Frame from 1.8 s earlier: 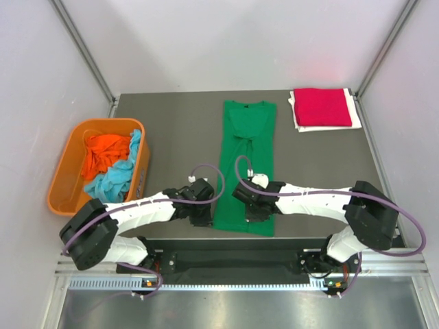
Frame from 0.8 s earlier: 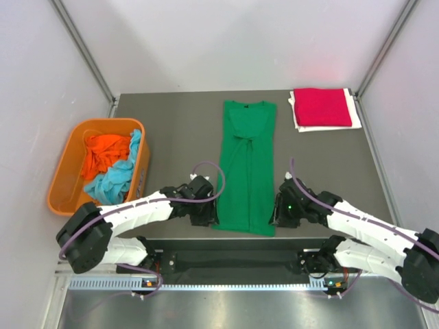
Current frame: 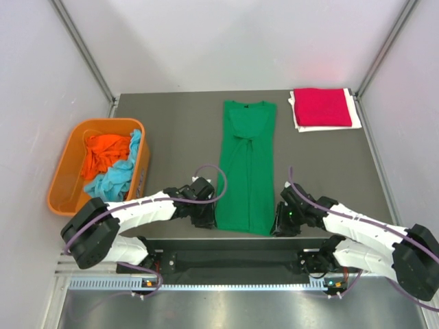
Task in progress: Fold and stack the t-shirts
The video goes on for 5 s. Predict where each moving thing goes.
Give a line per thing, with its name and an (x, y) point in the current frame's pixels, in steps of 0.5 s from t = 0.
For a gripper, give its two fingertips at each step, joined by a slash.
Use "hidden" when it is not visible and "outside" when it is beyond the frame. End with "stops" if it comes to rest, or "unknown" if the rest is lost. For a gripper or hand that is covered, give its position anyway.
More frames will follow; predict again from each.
green t-shirt: (246, 169) (248, 170) (248, 165) (248, 156) (249, 146) (248, 144) stops
robot's left gripper: (212, 228)/(216, 227) (219, 229)/(219, 229) (224, 225)/(224, 225) (226, 177)/(226, 177) (227, 146)/(227, 146) (224, 142)/(224, 142) (224, 139)/(224, 139) (216, 133)/(222, 130) (230, 144)/(231, 144) (230, 138)/(231, 138) (227, 133)/(229, 133)
robot's right gripper: (272, 232)/(276, 234) (279, 235)/(279, 235) (278, 225)/(278, 225) (274, 190)/(274, 190) (278, 157)/(278, 157) (275, 148)/(275, 148) (277, 144)/(277, 144) (272, 135)/(278, 136) (273, 145)/(275, 146) (269, 139)/(271, 140) (272, 136)/(274, 136)

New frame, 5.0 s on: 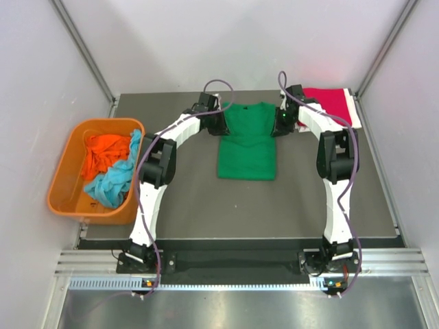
green t-shirt: (248, 142) (248, 142) (248, 142) (248, 142) (247, 151) (244, 164) (243, 166) (242, 168) (242, 168) (242, 173) (243, 179)
robot's left gripper: (227, 133)/(229, 133) (209, 126)/(215, 124) (213, 169)/(219, 167) (219, 174)/(223, 173) (218, 184)/(218, 184) (212, 207)/(213, 207) (206, 213)/(213, 210) (209, 211)/(216, 208) (212, 208)/(214, 207) (214, 208)/(214, 208) (218, 221)/(218, 221)
robot's right gripper: (272, 136)/(274, 136) (276, 143)/(285, 145) (275, 172)/(282, 174) (272, 175)/(278, 176) (278, 187)/(278, 187) (276, 204)/(277, 205) (276, 207)/(285, 213) (271, 207)/(280, 213) (270, 206)/(275, 210) (274, 209)/(274, 209) (277, 218)/(277, 218)

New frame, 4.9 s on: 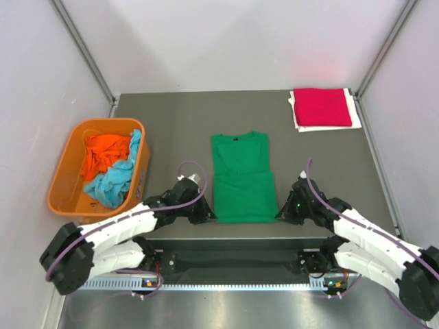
green t-shirt: (243, 179) (241, 180) (239, 167) (239, 156) stops
robot's left gripper: (217, 219)/(217, 219) (216, 214)/(216, 214) (212, 163)/(212, 163) (212, 132)/(212, 132) (208, 129)/(213, 126) (213, 141)/(217, 138) (218, 137)/(222, 135) (210, 135)/(216, 132) (209, 180)/(216, 178) (215, 181)/(216, 181) (211, 179)/(211, 179)
robot's right gripper: (277, 217)/(277, 217) (276, 209)/(276, 209) (270, 163)/(270, 163) (260, 136)/(260, 136) (261, 129)/(268, 132) (264, 152)/(273, 153) (264, 162)/(268, 163) (265, 162)/(273, 163) (267, 172)/(271, 172) (264, 176)/(266, 176) (267, 180)/(267, 180)

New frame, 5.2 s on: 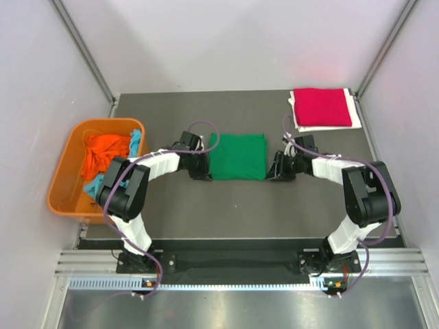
green t-shirt: (237, 157) (237, 157) (238, 156) (239, 155) (239, 155) (239, 155) (239, 155) (241, 154) (249, 149) (267, 138) (294, 122)
robot's left gripper: (211, 179)/(211, 179) (212, 180)/(212, 180) (213, 180)/(213, 180) (214, 179)/(214, 179) (212, 170)/(217, 169) (259, 170)/(262, 170) (259, 180)/(262, 180) (256, 182)/(259, 182) (231, 158)/(236, 159) (214, 163)/(219, 164) (213, 165)/(218, 165)
robot's right gripper: (266, 178)/(271, 179) (258, 145)/(268, 146) (261, 141)/(261, 141) (263, 139)/(265, 140) (261, 134)/(270, 137) (258, 135)/(266, 137) (257, 137)/(265, 138) (259, 139)/(263, 140) (266, 141)/(266, 141) (287, 114)/(288, 114) (310, 100)/(310, 100)

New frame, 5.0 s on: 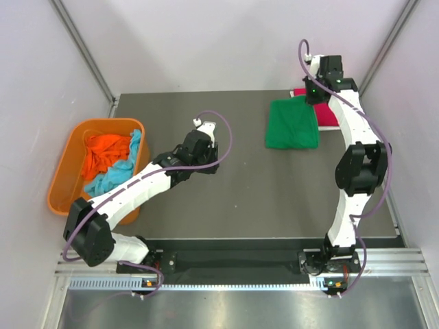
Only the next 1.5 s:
green t-shirt: (292, 123) (320, 96) (321, 100) (320, 106)
robot's left gripper: (213, 165)/(218, 165) (213, 165)/(218, 165) (214, 170)/(220, 171) (220, 169)/(226, 170)
robot's right gripper: (308, 102)/(308, 101) (337, 72)/(338, 72) (340, 84)/(341, 84) (340, 78)/(364, 78)

